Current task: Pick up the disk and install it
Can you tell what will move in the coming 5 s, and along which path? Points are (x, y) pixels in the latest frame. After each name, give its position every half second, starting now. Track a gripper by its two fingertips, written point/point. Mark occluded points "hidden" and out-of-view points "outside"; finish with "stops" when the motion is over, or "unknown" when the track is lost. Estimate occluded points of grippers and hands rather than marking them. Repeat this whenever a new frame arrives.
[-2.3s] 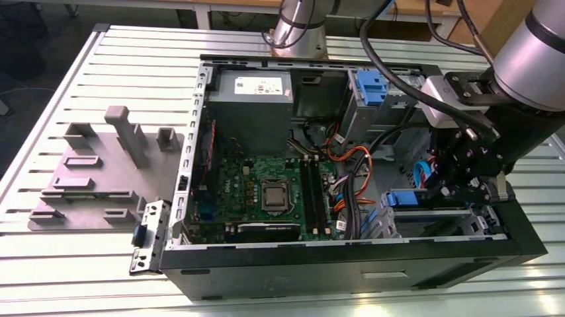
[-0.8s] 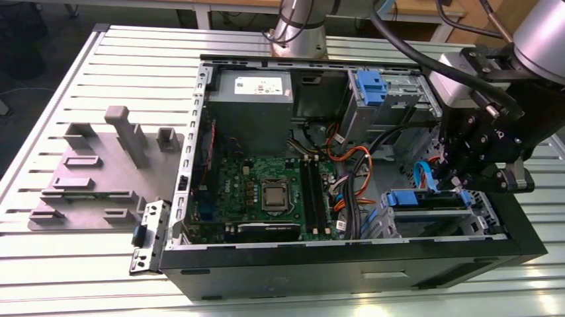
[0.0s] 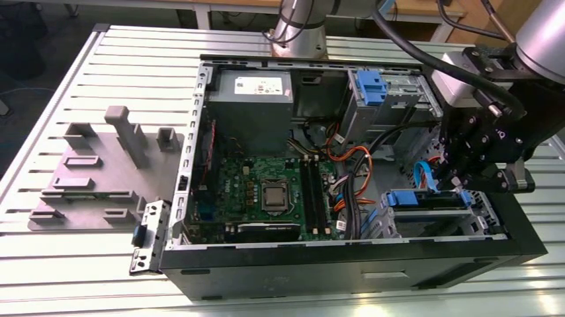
gripper: (443, 182)/(448, 191) (444, 180)/(449, 189) (444, 180)/(449, 189) (444, 180)/(449, 189) (445, 179)/(450, 188) (448, 176)/(452, 185) (449, 175)/(454, 184) stops

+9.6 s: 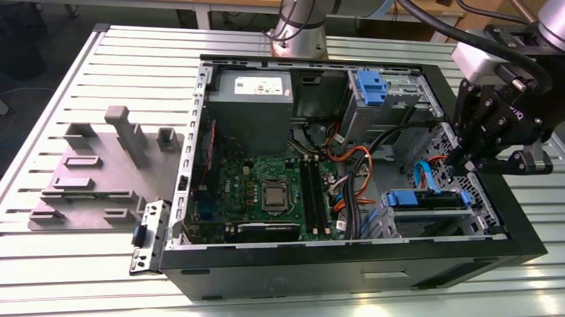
gripper: (455, 167)/(460, 176) (455, 168)/(460, 176) (455, 166)/(460, 175) (455, 165)/(460, 174) (455, 165)/(460, 173) (455, 164)/(460, 175) (452, 159)/(464, 179) stops

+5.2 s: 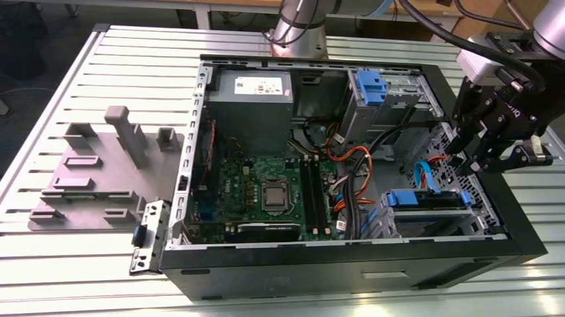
gripper: (455, 157)/(466, 176) (455, 158)/(466, 177) (455, 160)/(466, 179) (455, 160)/(466, 179) (455, 160)/(466, 179) (458, 166)/(463, 174) (459, 168)/(462, 172) (459, 168)/(462, 172) (457, 168)/(459, 172) (453, 168)/(455, 172) (452, 169)/(455, 173)

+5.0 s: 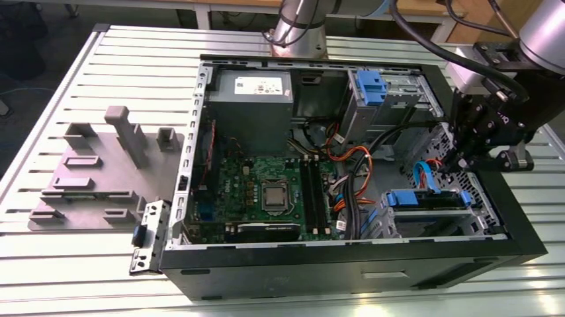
red and orange power cable with black connector: (434, 170) (436, 171) (437, 171) (439, 173) (440, 175) (441, 177) stops
gripper: (452, 169)/(455, 173) (454, 171)/(456, 175) (456, 170)/(458, 174) (458, 171)/(460, 175) (461, 177)/(463, 181) (463, 182)/(466, 186) (464, 184)/(467, 188) stops

